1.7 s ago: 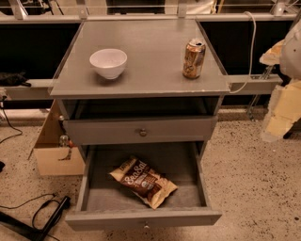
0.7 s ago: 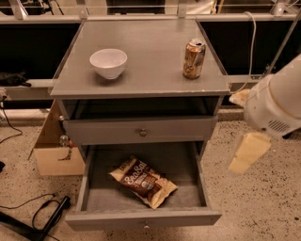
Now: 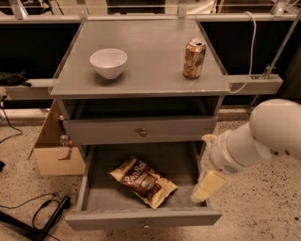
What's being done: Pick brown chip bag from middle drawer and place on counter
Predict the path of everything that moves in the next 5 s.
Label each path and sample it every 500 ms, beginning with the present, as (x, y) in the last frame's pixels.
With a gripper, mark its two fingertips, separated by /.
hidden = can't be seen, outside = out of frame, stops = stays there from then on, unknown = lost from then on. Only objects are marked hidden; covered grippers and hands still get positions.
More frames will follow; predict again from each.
robot gripper with yellow fingers: (195, 200)/(203, 138) (193, 195)/(204, 134) (184, 191)/(196, 136) (172, 187)/(184, 141) (159, 184)/(172, 147) (147, 192)/(159, 156) (143, 191)/(152, 165) (143, 187)/(148, 174) (144, 184)/(147, 177) (145, 183)/(148, 177) (152, 182)/(154, 177)

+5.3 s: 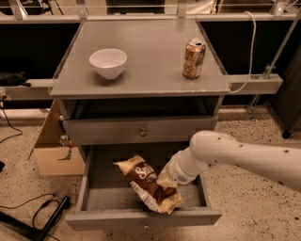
brown chip bag: (150, 185) (159, 167) (164, 141) (157, 110) (150, 82) (154, 51) (158, 20) (159, 6) (161, 1) (165, 0) (167, 0)
robot gripper with yellow fingers: (158, 183)/(160, 177) (169, 169)/(171, 163) (177, 142)/(179, 135) (177, 108)/(179, 101) (176, 80)/(179, 74) (180, 49)/(182, 42) (184, 17)/(186, 10) (181, 3)/(183, 0) outside outside outside

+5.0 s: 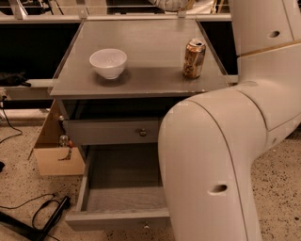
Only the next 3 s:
brown chip bag: (167, 0) (156, 0) (149, 3) (142, 7) (135, 11) (132, 30) (128, 48)
robot gripper with yellow fingers: outside outside outside outside (143, 5)/(148, 1) (145, 11)/(155, 5) (146, 17)/(162, 9)

